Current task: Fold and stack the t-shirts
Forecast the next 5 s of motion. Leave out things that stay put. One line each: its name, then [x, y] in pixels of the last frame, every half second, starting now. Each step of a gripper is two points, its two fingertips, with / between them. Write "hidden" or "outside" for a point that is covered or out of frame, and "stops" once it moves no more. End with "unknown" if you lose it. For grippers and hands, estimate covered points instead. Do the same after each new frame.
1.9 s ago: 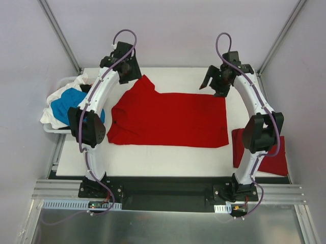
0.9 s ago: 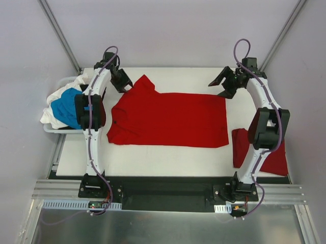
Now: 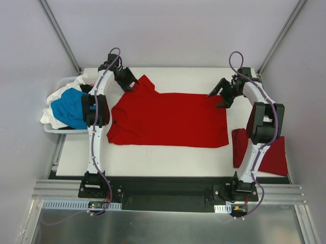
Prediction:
red t-shirt: [166, 117] [166, 117] [166, 117] [166, 117] [166, 117] [166, 117] [166, 117] [166, 117] [166, 117] [165, 120] [165, 124]
robot's left gripper: [134, 89]/[139, 83] [128, 95]/[134, 90] [143, 100]/[143, 99] [148, 117]/[149, 117] [144, 113]/[144, 113] [135, 113]/[136, 113] [137, 114]/[138, 114] [138, 118]/[138, 118] [138, 119]/[139, 118] [137, 122]/[137, 122] [135, 127]/[136, 127]
robot's right gripper: [207, 97]/[215, 105] [185, 101]/[195, 106] [201, 112]/[201, 112] [182, 110]/[182, 110] [186, 121]/[186, 121] [196, 119]/[196, 119] [196, 118]/[196, 118] [194, 120]/[194, 120] [192, 121]/[192, 121] [192, 125]/[192, 125] [194, 130]/[194, 130]

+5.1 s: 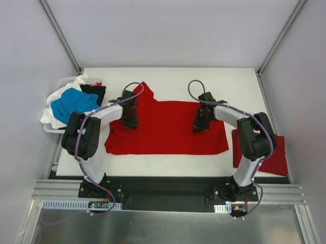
red t-shirt: [165, 125] [163, 132] [163, 132] [163, 132] [163, 133] stops
robot's left gripper: [135, 128]/[135, 128] [132, 134]/[133, 134] [140, 122]/[140, 122] [130, 145]/[130, 145] [130, 144]/[130, 144] [130, 144]/[130, 144] [130, 143]/[130, 143] [131, 142]/[131, 142] stops
robot's right gripper: [193, 132]/[193, 132] [192, 136]/[193, 137] [199, 126]/[199, 126] [214, 150]/[214, 150] [213, 153]/[213, 153] [213, 162]/[213, 162] [221, 166]/[221, 166] [216, 160]/[216, 160] [217, 160]/[217, 160] [221, 164]/[221, 164] [226, 166]/[226, 166]

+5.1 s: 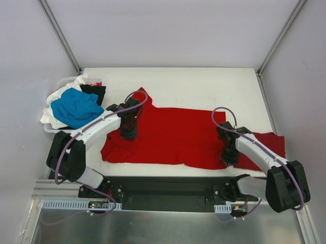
robot's left gripper: [132, 140]/[132, 140] [132, 139]/[133, 139] [133, 139]/[133, 139] [132, 139]/[133, 139] [131, 139]/[132, 139] [131, 131]/[131, 131] [133, 85]/[133, 85] [138, 97]/[141, 96] [136, 91]/[144, 88] [134, 92]/[143, 87] [137, 91]/[140, 89]
robot's right gripper: [228, 165]/[228, 165] [226, 160]/[226, 160] [224, 162]/[224, 162] [222, 162]/[222, 162] [227, 163]/[227, 163] [225, 147]/[225, 147] [218, 114]/[228, 119] [215, 117]/[224, 120] [208, 123]/[217, 125] [204, 129]/[212, 130] [202, 130]/[210, 131]

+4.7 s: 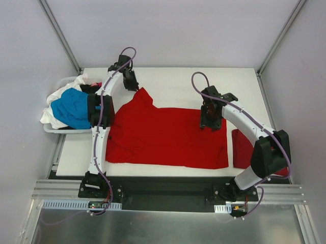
robot's left gripper: [137, 90]/[138, 89] [138, 89]/[145, 86] [142, 89]/[144, 89] [140, 90]/[140, 90] [136, 81]/[136, 81] [140, 101]/[140, 101] [135, 111]/[135, 111] [136, 114]/[136, 114] [136, 113]/[137, 113] stops
robot's right gripper: [203, 130]/[211, 131] [202, 131]/[210, 132] [200, 133]/[209, 133] [199, 133]/[207, 134] [197, 133]/[205, 133] [202, 127]/[210, 128] [213, 123]/[219, 126] [219, 111]/[225, 116] [225, 108]/[229, 112] [223, 113]/[223, 113] [224, 111]/[224, 111]

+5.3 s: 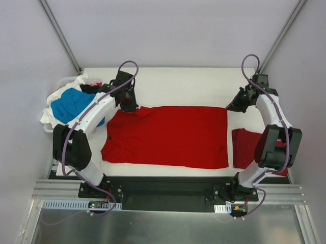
red t-shirt: [166, 136] [165, 143] [164, 145] stops
robot's left gripper: [136, 110]/[136, 110] [125, 131]/[126, 131] [116, 141]/[117, 141] [112, 138]/[112, 138] [110, 136]/[110, 136] [102, 140]/[118, 133] [113, 123]/[120, 120] [127, 127]/[133, 125] [130, 135]/[135, 134] [132, 120]/[137, 119] [126, 135]/[131, 134]
robot's right gripper: [226, 108]/[226, 108] [222, 131]/[222, 131] [221, 140]/[221, 140] [228, 137]/[228, 137] [230, 135]/[230, 135] [224, 133]/[234, 145] [221, 132]/[221, 132] [196, 133]/[196, 133] [181, 133]/[181, 133] [188, 134]/[188, 134] [202, 142]/[202, 142]

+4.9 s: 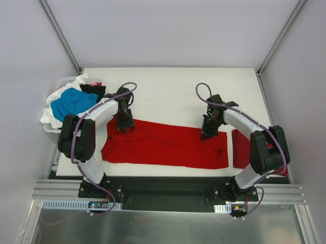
red t-shirt: [164, 145] [164, 145] [164, 144] [166, 139] [170, 130] [172, 126] [172, 126] [172, 126] [170, 128] stops
robot's left gripper: [127, 132]/[132, 131] [123, 142]/[123, 141] [126, 146]/[127, 146] [128, 135]/[129, 135] [136, 109]/[137, 109] [131, 104]/[132, 103] [140, 118]/[141, 118] [138, 119]/[140, 119] [135, 115]/[136, 115] [130, 110]/[131, 110] [141, 123]/[141, 123]
robot's right gripper: [201, 140]/[201, 140] [202, 146]/[202, 146] [199, 145]/[199, 145] [200, 145]/[200, 145] [203, 140]/[203, 140] [205, 145]/[205, 145] [207, 148]/[207, 148] [212, 152]/[212, 152] [200, 160]/[200, 160] [175, 160]/[175, 160] [181, 116]/[181, 116]

